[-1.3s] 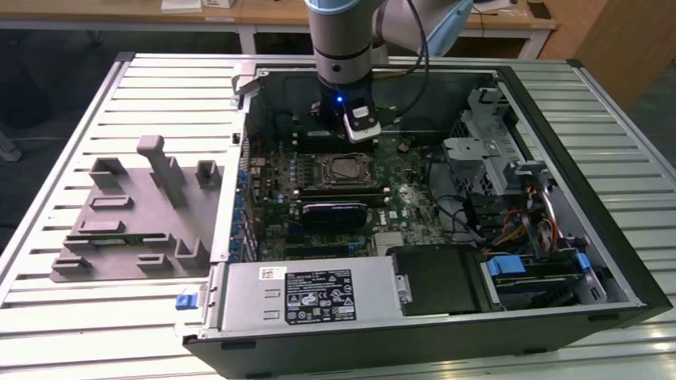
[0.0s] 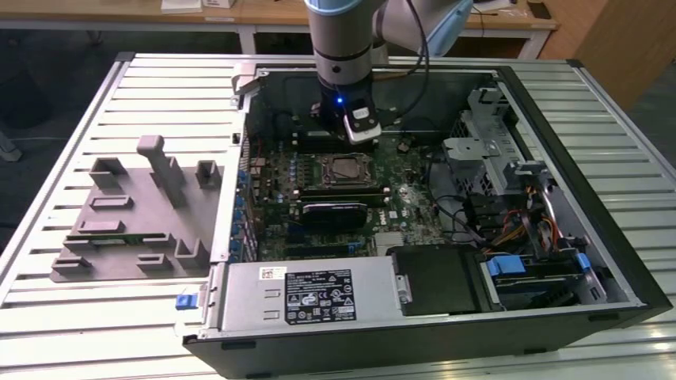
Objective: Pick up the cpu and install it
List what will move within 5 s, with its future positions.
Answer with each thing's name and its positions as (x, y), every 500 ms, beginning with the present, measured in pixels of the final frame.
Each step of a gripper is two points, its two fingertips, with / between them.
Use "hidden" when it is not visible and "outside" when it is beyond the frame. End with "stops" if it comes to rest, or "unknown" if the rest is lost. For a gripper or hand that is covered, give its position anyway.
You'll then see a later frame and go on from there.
gripper: (350, 150)/(350, 150) (350, 151)/(350, 151) (350, 152)/(350, 152) (351, 153)/(350, 153) (351, 154)/(350, 154) (351, 154)/(350, 154) (351, 155)/(351, 155) (351, 156)/(351, 156) (351, 159)/(351, 159) (351, 162)/(351, 162) (351, 166)/(350, 166)

